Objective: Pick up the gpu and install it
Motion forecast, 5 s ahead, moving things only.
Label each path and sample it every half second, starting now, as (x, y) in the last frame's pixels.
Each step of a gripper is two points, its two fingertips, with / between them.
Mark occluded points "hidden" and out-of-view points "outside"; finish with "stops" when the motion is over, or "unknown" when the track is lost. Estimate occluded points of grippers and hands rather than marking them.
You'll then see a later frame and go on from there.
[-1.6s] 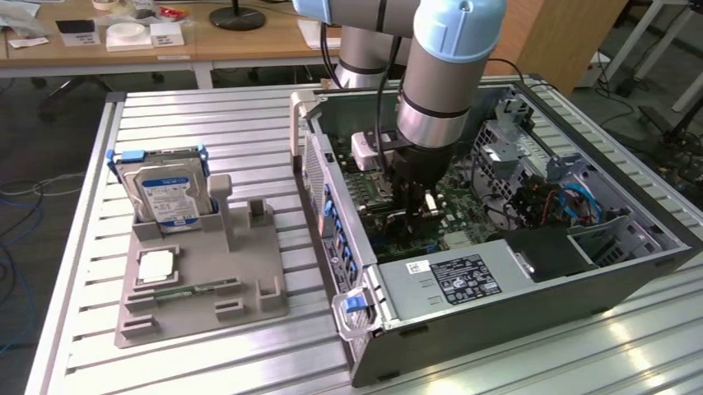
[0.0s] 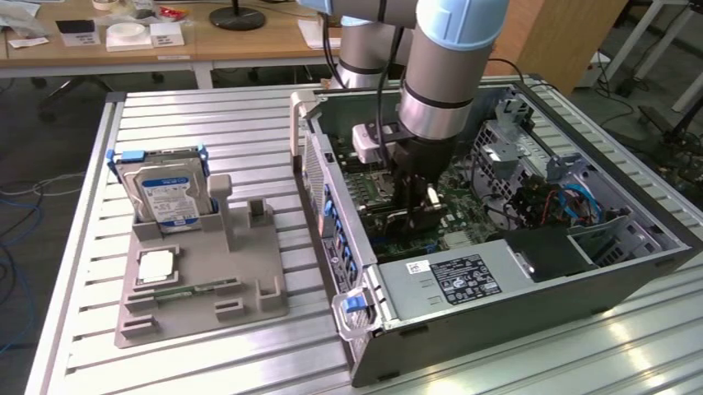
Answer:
gripper: (398, 206)/(409, 230) (398, 204)/(410, 229) (399, 203)/(410, 228) (399, 201)/(411, 226) (400, 198)/(412, 223) (401, 194)/(413, 219) (403, 190)/(415, 214) (404, 186)/(416, 211) stops

